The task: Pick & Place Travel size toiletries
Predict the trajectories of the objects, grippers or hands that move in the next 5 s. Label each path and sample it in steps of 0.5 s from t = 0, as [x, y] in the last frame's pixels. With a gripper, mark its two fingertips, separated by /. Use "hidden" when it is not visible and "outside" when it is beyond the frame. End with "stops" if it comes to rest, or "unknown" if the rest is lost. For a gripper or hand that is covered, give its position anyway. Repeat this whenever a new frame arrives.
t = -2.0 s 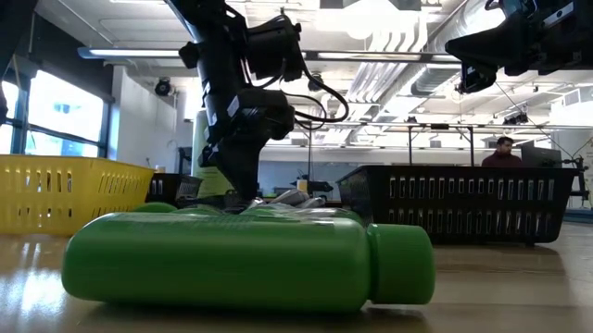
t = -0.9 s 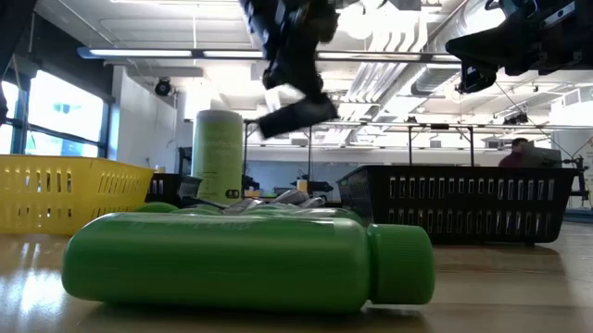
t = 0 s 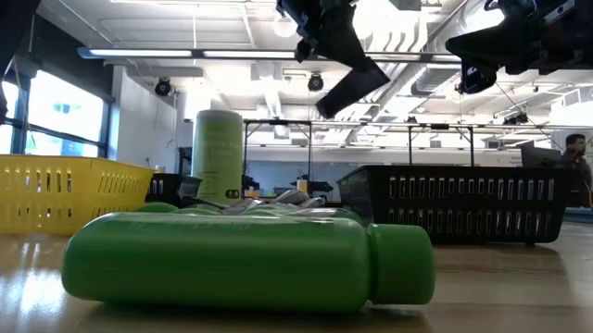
black toiletry tube: [352, 89] [365, 79] stops
robot's left gripper: [365, 68]/[365, 68] [377, 56]/[377, 56] [381, 53]/[381, 53] [381, 53]/[381, 53] [381, 52]/[381, 52] [381, 53]/[381, 53] [380, 53]/[380, 53] [380, 53]/[380, 53] [379, 54]/[381, 52] [374, 58]/[385, 48] [372, 59]/[387, 47]
robot's right gripper: [447, 42]/[447, 42] [442, 48]/[441, 49] [432, 46]/[423, 59] [415, 48]/[407, 60] [402, 56]/[395, 68] [393, 56]/[388, 68] [386, 54]/[383, 61] stops

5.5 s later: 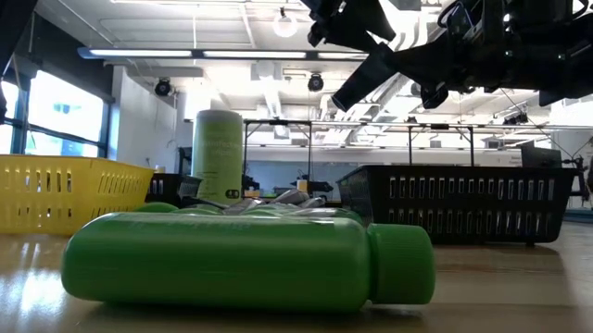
black toiletry tube: [367, 78] [368, 79] [368, 81] [368, 83] [368, 79] [365, 70] [356, 89] [375, 128] [394, 148] [393, 159] hidden
robot's left gripper: [378, 51]/[392, 38] [368, 58]/[381, 50] [343, 39]/[351, 25] [289, 53]/[289, 42] [244, 50]/[236, 39] [216, 48]/[205, 38] [201, 47]/[189, 40] stops
robot's right gripper: [385, 58]/[385, 58] [385, 59]/[385, 60] [383, 68]/[383, 68] [382, 67]/[382, 67] [385, 63]/[385, 63] [385, 56]/[385, 56] [362, 72]/[362, 72] [372, 95]/[372, 95] [407, 133]/[407, 133] [382, 125]/[382, 125] [396, 140]/[397, 141]

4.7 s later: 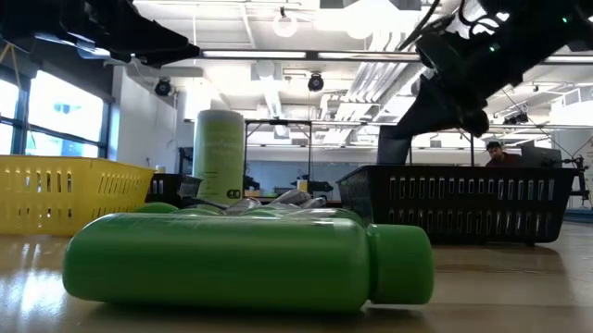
robot's right gripper: [392, 136]/[392, 136] [397, 142]/[398, 143] [393, 135]/[402, 146] [377, 83]/[379, 89] [365, 29]/[366, 33] [364, 34]/[365, 38] [364, 37]/[365, 40] [364, 37]/[365, 40] [363, 33]/[364, 37] [359, 13]/[359, 14] outside

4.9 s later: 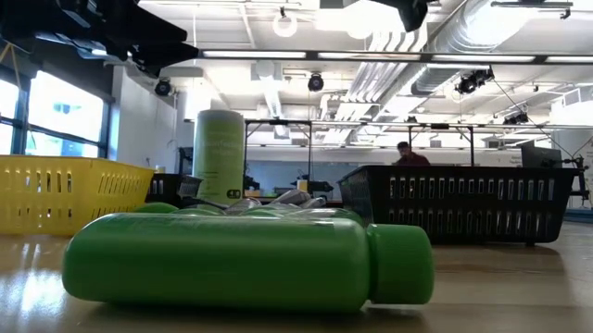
black plastic basket: [458, 204] [458, 204] [458, 204] [458, 204] [458, 204] [458, 204] [458, 204] [462, 205] [481, 205] stops
robot's left gripper: [200, 51]/[189, 35] [203, 33]/[193, 13] [203, 33]/[193, 12] [203, 33]/[193, 12] [203, 36]/[193, 16] [201, 44]/[191, 24] [201, 44]/[191, 23] [200, 49]/[190, 28] stops
robot's right gripper: outside outside [274, 15]/[274, 16] [274, 59]/[273, 60] [262, 107]/[262, 107] [248, 139]/[247, 139] [262, 142]/[236, 144] [275, 203]/[240, 198] [295, 242]/[257, 232] [283, 238]/[258, 231] [280, 238]/[257, 231]

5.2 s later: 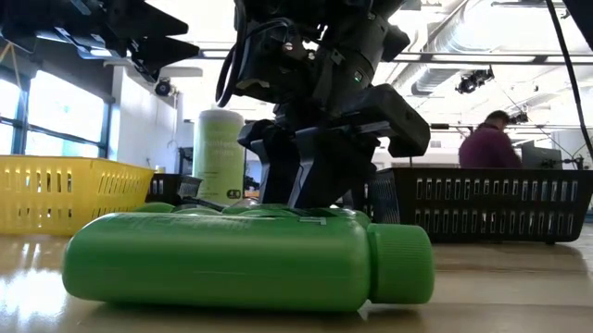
small green bottle: [281, 217] [283, 171] [335, 114] [391, 60] [427, 111] [446, 149] [458, 163] [461, 194] [461, 221] stops
robot's right gripper: [280, 238]/[258, 231] [277, 179]/[260, 175] [329, 67]/[319, 78] [389, 52]/[379, 67] [424, 128]/[413, 130] [440, 168]/[430, 169] [448, 183]/[436, 186] [446, 181]/[433, 185] [441, 173]/[431, 176] [381, 69]/[376, 75] [342, 27]/[337, 34]

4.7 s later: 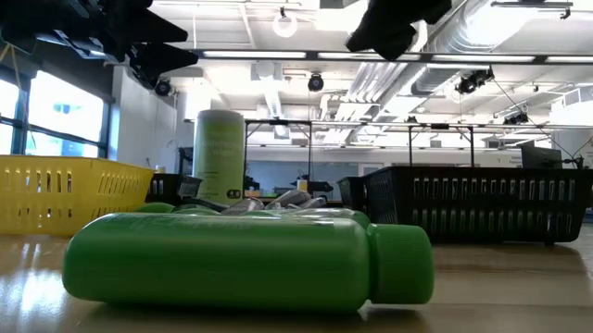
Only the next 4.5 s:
robot's left gripper: [199, 58]/[189, 36] [199, 58]/[189, 36] [200, 56]/[189, 39] [201, 54]/[189, 42] [201, 50]/[189, 39] [204, 54]/[197, 43] [203, 61]/[198, 51] [199, 72]/[195, 61] stops
robot's right gripper: [351, 36]/[346, 44] [341, 27]/[337, 34] [312, 43]/[311, 47] [319, 95]/[320, 98] [321, 101]/[321, 102] [334, 118]/[335, 120] [376, 138]/[376, 142] [389, 137]/[390, 142] [408, 164]/[408, 164] [419, 205]/[419, 205]

